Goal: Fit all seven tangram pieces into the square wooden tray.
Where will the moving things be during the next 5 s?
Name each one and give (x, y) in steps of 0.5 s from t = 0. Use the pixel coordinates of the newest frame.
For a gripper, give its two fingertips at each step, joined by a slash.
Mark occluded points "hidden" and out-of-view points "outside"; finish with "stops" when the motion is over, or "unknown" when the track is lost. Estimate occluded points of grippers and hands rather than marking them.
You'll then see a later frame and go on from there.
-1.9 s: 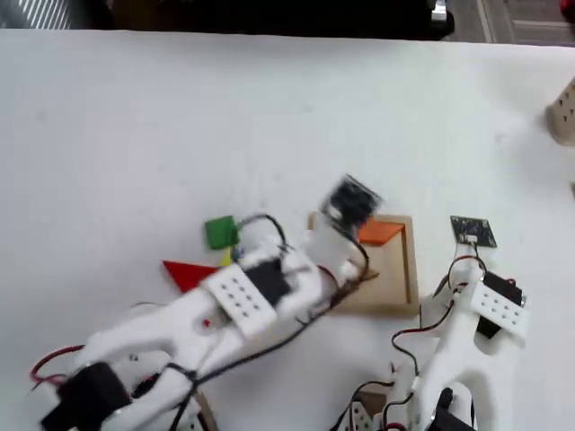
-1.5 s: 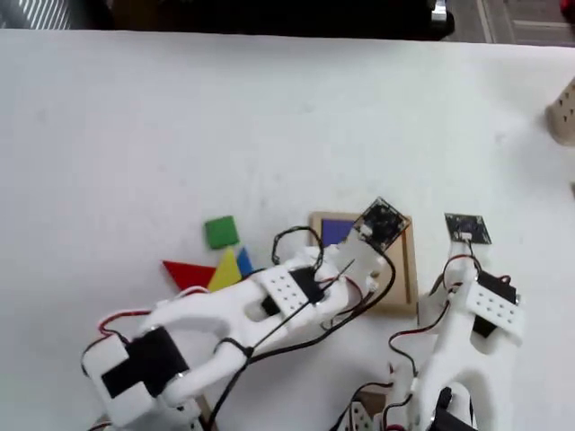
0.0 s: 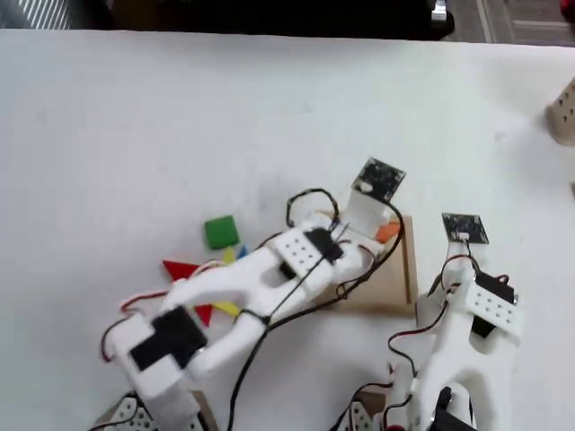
large yellow triangle: (230, 292) (230, 292) (230, 292) (230, 292) (230, 292) (230, 292) (230, 292) (230, 292) hidden (202, 286) (202, 286)
left gripper: (345, 252)/(362, 264) (350, 261)/(367, 274) (356, 256)/(372, 267) (357, 251)/(374, 262) (324, 251)/(341, 263) (273, 252)/(290, 261) (219, 253)/(238, 258) (212, 260)/(237, 267) (230, 279)/(257, 296) (213, 280)/(238, 293) (214, 272)/(246, 283)

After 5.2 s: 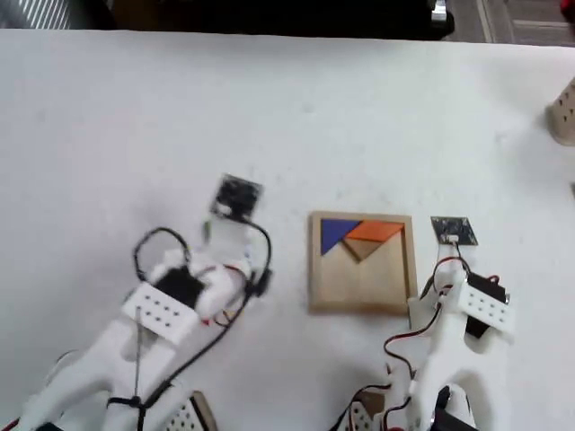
small blue triangle: (244, 267) hidden hidden hidden hidden hidden hidden (270, 267) hidden hidden (358, 282)
left gripper: (225, 269)/(264, 284) (215, 266)/(269, 270) (218, 266)/(269, 271) (226, 267)/(267, 276) (229, 268)/(266, 278) (229, 268)/(266, 278) (237, 266)/(257, 273) (253, 265)/(270, 276) (291, 267)/(303, 283) (343, 271)/(347, 292) (350, 271)/(353, 291)

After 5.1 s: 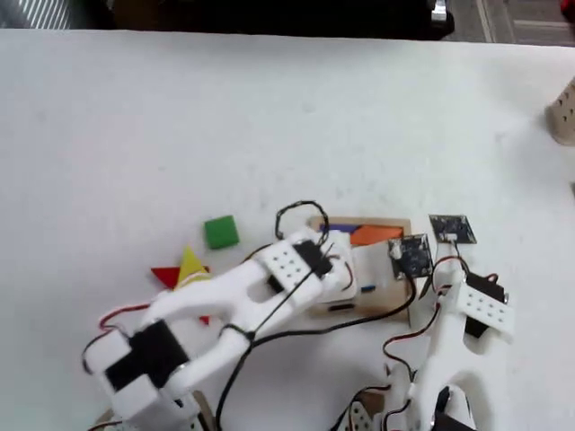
small blue triangle: (358, 282) hidden (359, 281) (355, 278) hidden hidden hidden (328, 284) stops
left gripper: (349, 270)/(353, 291) (345, 275)/(354, 294) (345, 275)/(356, 291) (339, 267)/(352, 282) (351, 269)/(363, 284) (348, 271)/(360, 285) (341, 272)/(351, 286) (332, 251)/(344, 268) (327, 268)/(339, 285) (277, 233)/(296, 245) (227, 198)/(254, 206)

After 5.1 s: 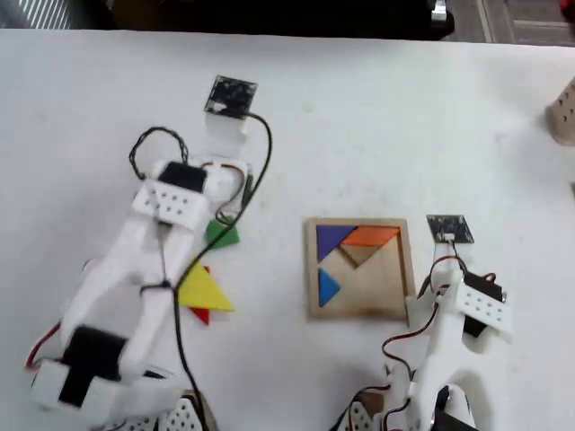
green square: (221, 232) (221, 232) (223, 231) (227, 227) (385, 253) (543, 279) hidden hidden hidden hidden hidden
left gripper: (217, 191)/(245, 198) (215, 201)/(229, 226) (217, 211)/(222, 243) (220, 213)/(228, 239) (268, 228)/(277, 249) (313, 243)/(322, 260) (303, 244)/(312, 258) (300, 246)/(310, 260) (298, 246)/(308, 260) (296, 242)/(306, 256) (294, 242)/(305, 255)
right gripper: (418, 298)/(432, 295) (418, 298)/(432, 295) (418, 298)/(432, 295) (418, 298)/(432, 295) (418, 298)/(432, 295) (418, 298)/(432, 295) (418, 298)/(432, 295) (461, 292)/(474, 295) (525, 284)/(537, 295) outside outside

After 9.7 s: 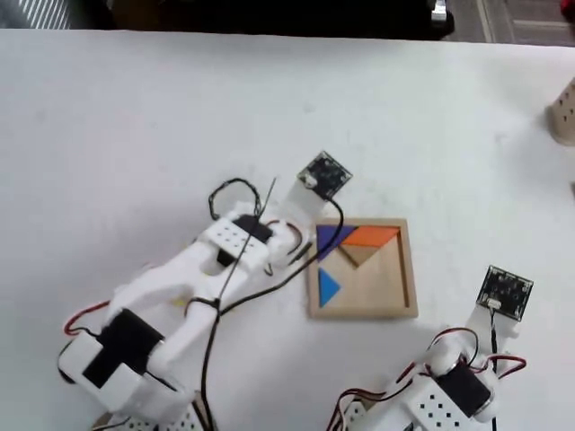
right gripper: (454, 347)/(467, 356) (452, 346)/(465, 355) (459, 346)/(472, 355) (481, 350)/(494, 359) (515, 360)/(525, 373) (539, 358)/(549, 372) outside outside outside outside outside

